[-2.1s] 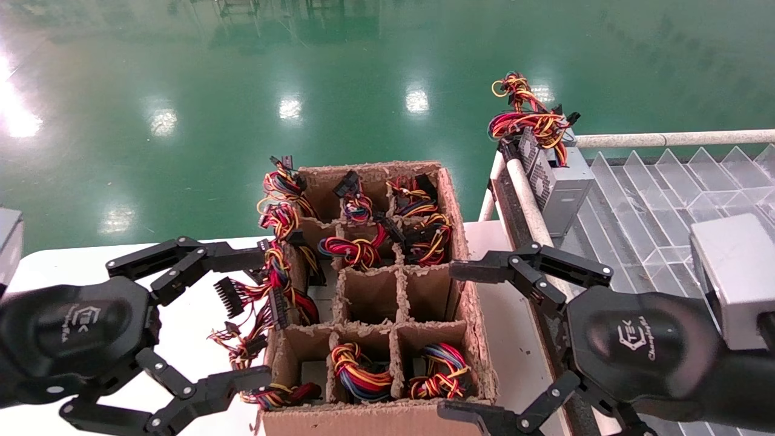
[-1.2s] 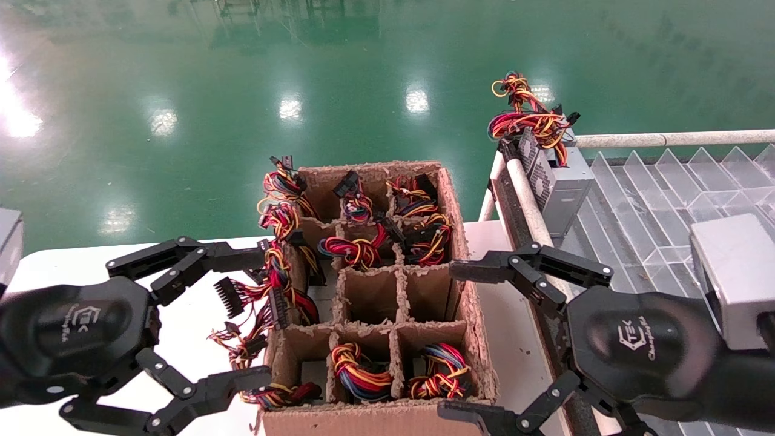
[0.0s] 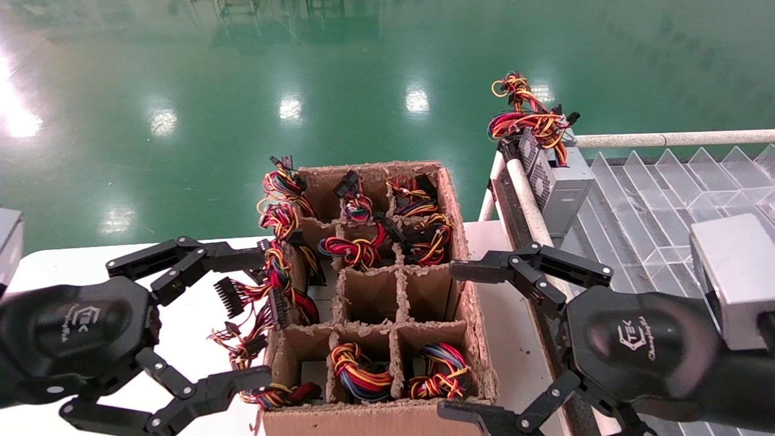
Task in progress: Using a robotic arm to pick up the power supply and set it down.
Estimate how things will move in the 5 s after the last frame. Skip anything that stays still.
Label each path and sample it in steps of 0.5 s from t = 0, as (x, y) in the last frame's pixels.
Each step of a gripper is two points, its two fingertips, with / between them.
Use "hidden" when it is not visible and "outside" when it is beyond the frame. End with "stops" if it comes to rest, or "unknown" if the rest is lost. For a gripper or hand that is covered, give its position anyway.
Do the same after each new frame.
gray power supply with colored cables: (308, 390) (308, 390) (308, 390) (308, 390) (308, 390) (308, 390) (308, 390) (308, 390) (309, 389) (311, 386) (310, 356)
robot's left gripper: (268, 374)/(264, 259) (269, 372)/(265, 259) (277, 358)/(273, 267) (287, 332)/(284, 286) (289, 313)/(288, 302) stops
robot's right gripper: (463, 396)/(468, 288) (432, 371)/(443, 281) (337, 403)/(349, 321) (275, 425)/(283, 343) (252, 410)/(259, 338) (248, 393)/(257, 345) (244, 371)/(249, 353) (245, 356)/(247, 348) (238, 340)/(241, 331) (276, 312)/(279, 304) (279, 217)/(282, 210)

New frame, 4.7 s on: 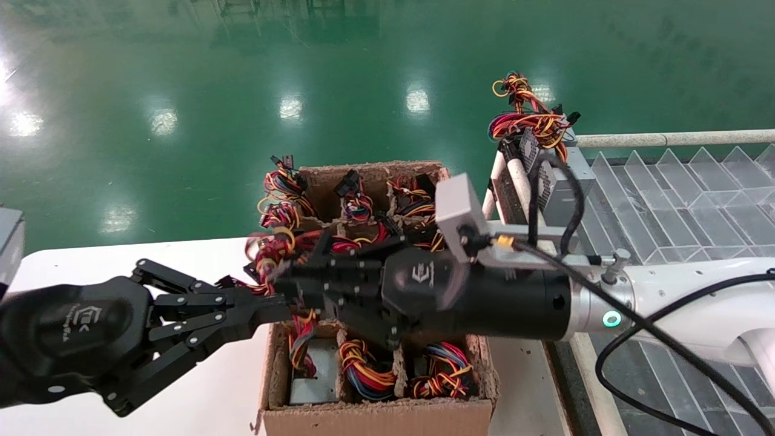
gray power supply with colored cables: (312, 379) (309, 340) (323, 288) (390, 203) (473, 177) (546, 200) (604, 223) (599, 233) (577, 210) (581, 220) (587, 220)
robot's right gripper: (283, 281)/(286, 273) (274, 169)/(277, 162) (305, 56)/(309, 49) outside outside (712, 24)/(718, 18) (718, 53)/(724, 48) (641, 58)/(646, 54) (606, 54)/(612, 50) (596, 69)/(601, 66) (599, 67)/(609, 60)

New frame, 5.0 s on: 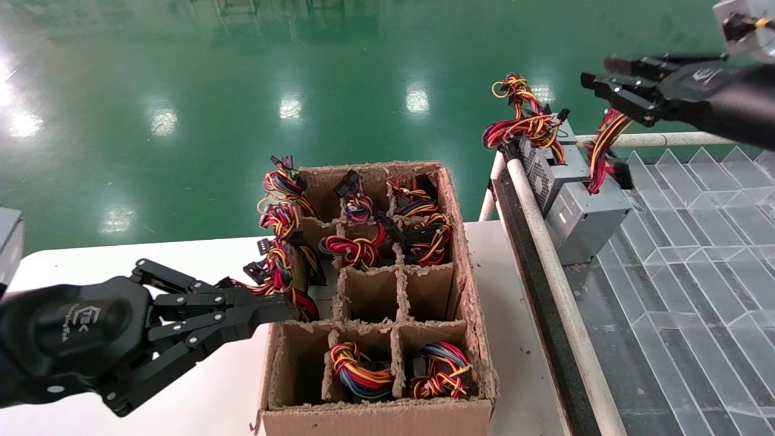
robot's left gripper: (289, 310)/(288, 305) (289, 310)/(288, 305) (289, 311)/(288, 304) (288, 326)/(285, 290) (280, 352)/(276, 271) (270, 370)/(266, 260) stops
robot's right gripper: (599, 65)/(609, 57) (561, 87)/(587, 62) (514, 162)/(545, 118) (482, 240)/(506, 178) (464, 339)/(476, 250) (464, 417)/(466, 301) (463, 406)/(467, 294) (463, 401)/(467, 291) stops

